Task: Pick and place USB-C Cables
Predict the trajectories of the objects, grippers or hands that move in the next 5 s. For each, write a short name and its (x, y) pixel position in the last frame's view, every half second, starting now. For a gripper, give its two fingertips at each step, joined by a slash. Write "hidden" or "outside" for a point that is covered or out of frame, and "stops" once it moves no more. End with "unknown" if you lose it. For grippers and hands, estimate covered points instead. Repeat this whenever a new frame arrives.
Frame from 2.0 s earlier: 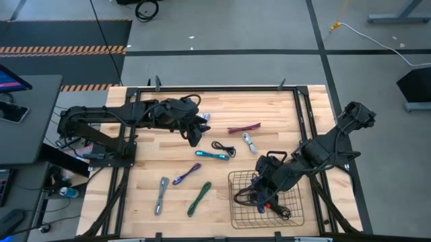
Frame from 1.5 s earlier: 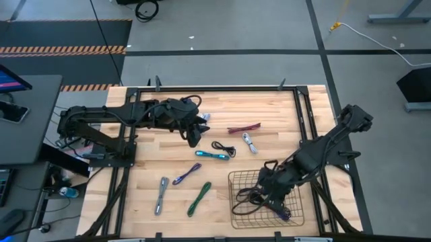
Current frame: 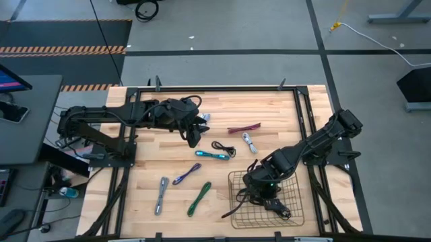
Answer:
navy blue cable bundle: (260, 202) (257, 207) (255, 212) stops
purple cable bundle: (187, 173) (187, 173) (187, 173) (187, 173) (187, 173) (187, 173) (187, 173) (187, 173) (194, 168) (206, 160) (225, 155)
robot's left gripper: (207, 121)/(210, 128) (207, 121)/(210, 128) (206, 121)/(209, 127) (181, 113)/(187, 117) (185, 143)/(190, 148) (187, 171)/(192, 176) (183, 173)/(188, 181) (185, 170)/(189, 178) (186, 173)/(188, 177) (198, 164)/(198, 165) (229, 148)/(229, 149)
robot's right gripper: (265, 200)/(264, 199) (263, 201)/(262, 196) (241, 178)/(241, 174) (228, 148)/(228, 143) (226, 127)/(225, 122) (230, 117)/(229, 112) (232, 119)/(231, 114) (234, 120)/(233, 114) (244, 114)/(243, 108) (248, 108)/(247, 102) (247, 101)/(247, 95)

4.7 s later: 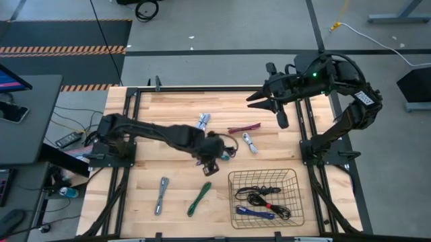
purple cable bundle: (211, 157) (234, 154) (242, 169) (248, 185) (255, 192) (252, 192) (252, 198) (253, 204) stops
robot's left gripper: (213, 156)/(213, 156) (237, 155)/(237, 156) (245, 169)/(244, 170) (251, 185)/(251, 186) (255, 192)/(255, 193) (251, 191)/(251, 192) (252, 191)/(252, 196) (262, 188)/(261, 191) (225, 150)/(225, 150) (182, 126)/(183, 126) (180, 115)/(180, 115)
robot's right gripper: (248, 106)/(247, 101) (246, 96)/(246, 91) (245, 84)/(246, 79) (245, 80)/(246, 75) (244, 84)/(245, 80) (244, 85)/(245, 80) (244, 85)/(245, 80) (244, 86)/(245, 81) (253, 109)/(253, 105) (258, 144)/(258, 144) (253, 191)/(253, 191)

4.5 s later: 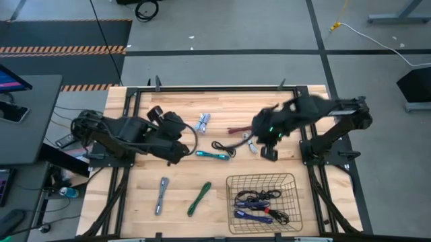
robot's left gripper: (182, 126)/(183, 126) (180, 115)/(180, 115) stops
robot's right gripper: (258, 144)/(258, 144) (253, 191)/(253, 191) (246, 190)/(246, 190) (237, 174)/(237, 174) (229, 157)/(229, 157) (250, 145)/(252, 142) (250, 147)/(254, 144) (248, 150)/(253, 147) (250, 149)/(256, 145) (251, 150)/(257, 147) (252, 152)/(253, 151)

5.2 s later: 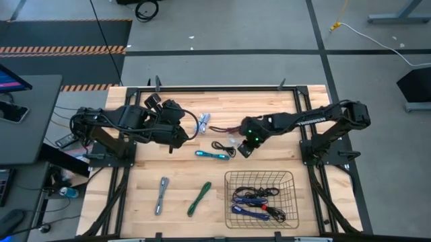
white cable bundle: (240, 145) (241, 158) (250, 192) (247, 210) hidden hidden (248, 212) stops
robot's right gripper: (242, 151)/(242, 150) (244, 158)/(244, 157) (271, 194)/(271, 193) (263, 207)/(263, 206) (257, 216)/(257, 215) (258, 213)/(258, 207) (252, 165)/(253, 159) (251, 119)/(256, 110) (243, 124)/(246, 115) (239, 136)/(240, 127) (236, 137)/(237, 129)

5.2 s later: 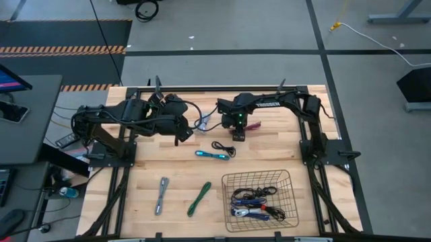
maroon cable bundle: (244, 128) (245, 128) (247, 131) (255, 137) (261, 176) (263, 206) (260, 216) (262, 214) (261, 210) (257, 208) (252, 206)
robot's right gripper: (237, 137)/(238, 130) (237, 136)/(237, 130) (238, 133)/(238, 132) (248, 134)/(248, 134) (259, 176)/(259, 175) (251, 199)/(251, 198) (245, 215)/(246, 214) (249, 217)/(249, 216) (247, 209)/(247, 209) (240, 209)/(240, 204) (241, 197)/(241, 192)

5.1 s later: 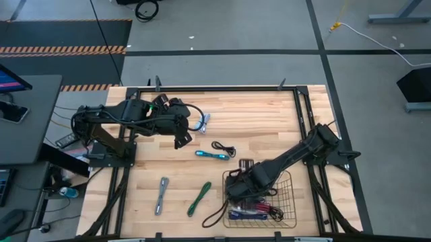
navy blue cable bundle: (248, 216) (248, 215) (248, 214) (247, 213) (245, 204) (243, 200) stops
purple cable bundle: (248, 200) (247, 198) (246, 197) (246, 195) (243, 187) (242, 184) stops
white cable bundle: (245, 211) (244, 210) (244, 208) (244, 207) (241, 198) (240, 195) stops
maroon cable bundle: (251, 206) (250, 204) (249, 204) (249, 202) (246, 194) (244, 190) stops
wire basket: (259, 199) (259, 198) (258, 196) (257, 195) (254, 186) (252, 182) stops
black cable with red tie: (263, 207) (262, 206) (262, 204) (261, 203) (258, 195) (256, 190) stops
thin black cable bundle: (254, 192) (253, 191) (253, 190) (252, 188) (250, 180) (248, 177) (245, 175) stops
robot's left gripper: (186, 117)/(186, 117) (185, 117)/(185, 117) (185, 117)/(185, 117) (185, 117)/(185, 117) (185, 117)/(185, 117) (185, 117)/(185, 117) (185, 117)/(185, 117) (183, 112)/(183, 113) (182, 104)/(182, 104) stops
robot's right gripper: (242, 189)/(242, 183) (243, 170)/(244, 163) (239, 173)/(239, 166) (240, 174)/(241, 168) (239, 165)/(239, 160) (235, 161)/(235, 156) (228, 160)/(228, 153) (222, 134)/(223, 126) (244, 100)/(246, 95) (257, 118)/(257, 118) (262, 139)/(262, 139)

